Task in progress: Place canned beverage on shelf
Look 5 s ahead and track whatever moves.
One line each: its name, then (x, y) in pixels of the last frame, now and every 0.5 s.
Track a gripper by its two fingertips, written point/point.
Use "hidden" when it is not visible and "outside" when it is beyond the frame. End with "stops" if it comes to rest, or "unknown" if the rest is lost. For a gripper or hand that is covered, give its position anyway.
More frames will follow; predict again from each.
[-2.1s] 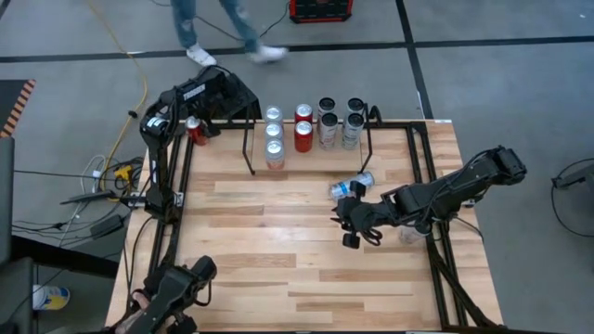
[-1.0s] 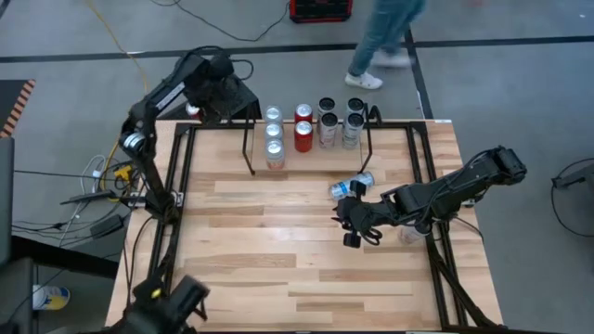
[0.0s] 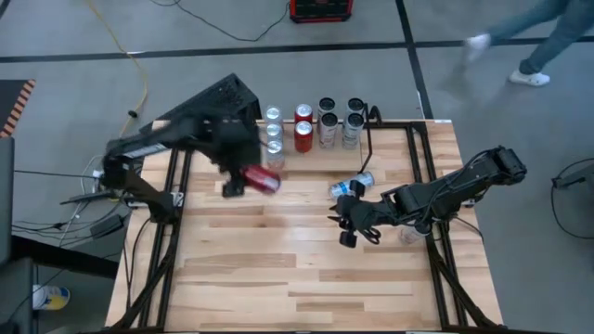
red soda can: (262, 178) (267, 194) (272, 210) (276, 221) stops
robot's left gripper: (247, 158)/(247, 178) (259, 195)/(254, 212) (260, 200)/(254, 218) (262, 197)/(255, 218) (265, 190)/(258, 212) (248, 167)/(246, 192) (239, 169)/(239, 195) (232, 176)/(232, 201) (234, 178)/(237, 201) stops
robot's right gripper: (328, 217)/(330, 209) (330, 224)/(331, 216) (331, 222)/(333, 214) (331, 221)/(333, 213) (331, 222)/(332, 214) (305, 231)/(306, 223) (278, 224)/(280, 215) (272, 221)/(277, 203) (272, 217)/(279, 198) (270, 216)/(281, 199) (267, 221)/(280, 205)

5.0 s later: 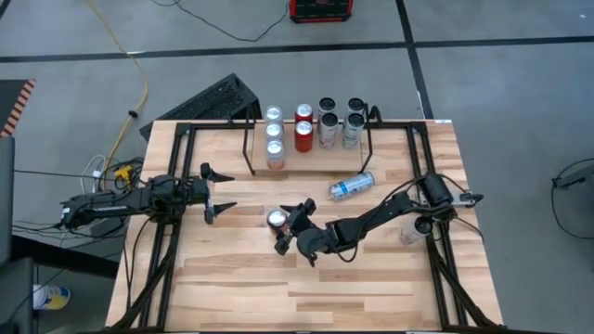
red soda can: (278, 223) (276, 222) (278, 222) (286, 211) (300, 181) (300, 171) (301, 162) (302, 156) stops
robot's right gripper: (267, 221)/(280, 205) (267, 223)/(279, 208) (269, 221)/(279, 207) (275, 209)/(286, 196) (291, 181)/(300, 167) (290, 164)/(297, 150) (292, 156)/(299, 142) stops

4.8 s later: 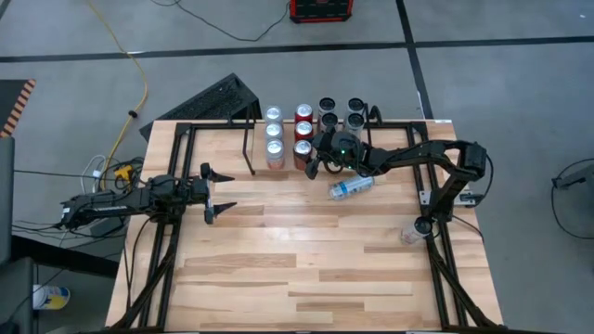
robot's right gripper: (295, 153)/(303, 139) (295, 153)/(302, 139) (294, 154)/(303, 138) (292, 150)/(302, 133) (294, 177)/(301, 159) (305, 170)/(309, 163) (307, 167)/(308, 166) (305, 170)/(305, 170) (306, 163)/(306, 163) (306, 177)/(306, 177) (339, 206)/(339, 206)

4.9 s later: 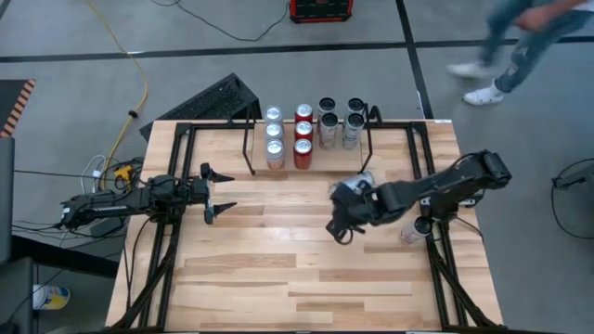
tall silver and blue can: (352, 186) (352, 186) (352, 186) (352, 186) (352, 186) (352, 186) (352, 186) (351, 186) (345, 190) (323, 195) (304, 197)
robot's right gripper: (332, 208)/(333, 208) (348, 194)/(348, 194) (345, 231)/(346, 230) (407, 256)/(407, 256) (410, 259)/(411, 259) (409, 261)/(409, 261) (350, 215)/(350, 215) (340, 186)/(341, 186) (335, 189)/(335, 189) (315, 200)/(316, 200) (289, 203)/(289, 203)

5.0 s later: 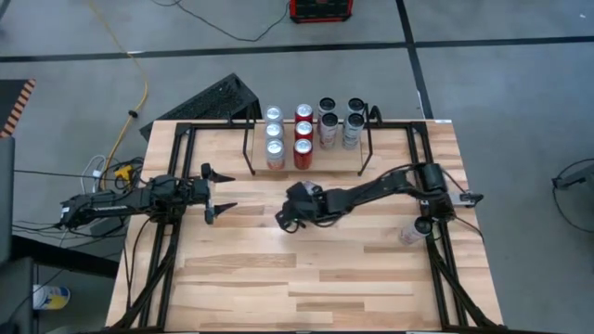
tall silver and blue can: (304, 197) (310, 203) (324, 199) (329, 196) (315, 200) (301, 206) (287, 217) (282, 215) (283, 218) (290, 222) (290, 219)
robot's right gripper: (289, 203)/(289, 203) (308, 211)/(309, 210) (320, 200)/(327, 191) (316, 204)/(329, 189) (311, 216)/(322, 203) (295, 214)/(303, 201) (278, 221)/(287, 208) (272, 218)/(281, 205) (271, 219)/(283, 203) (272, 220)/(283, 203) (278, 202)/(293, 185)

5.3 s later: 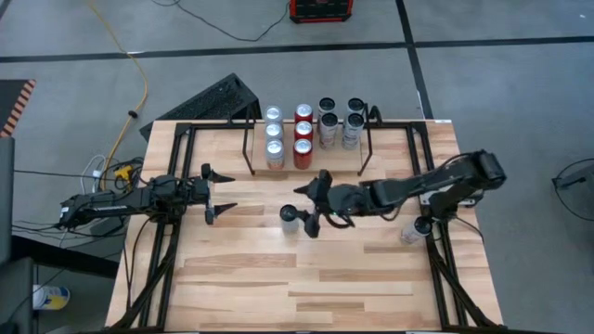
robot's right gripper: (287, 214)/(293, 194) (276, 214)/(285, 196) (279, 215)/(290, 198) (274, 218)/(286, 202) (275, 220)/(287, 203) (275, 210)/(291, 195) (288, 215)/(306, 203) (285, 217)/(301, 204) (283, 217)/(299, 205) (282, 210)/(298, 198) (280, 213)/(292, 200)

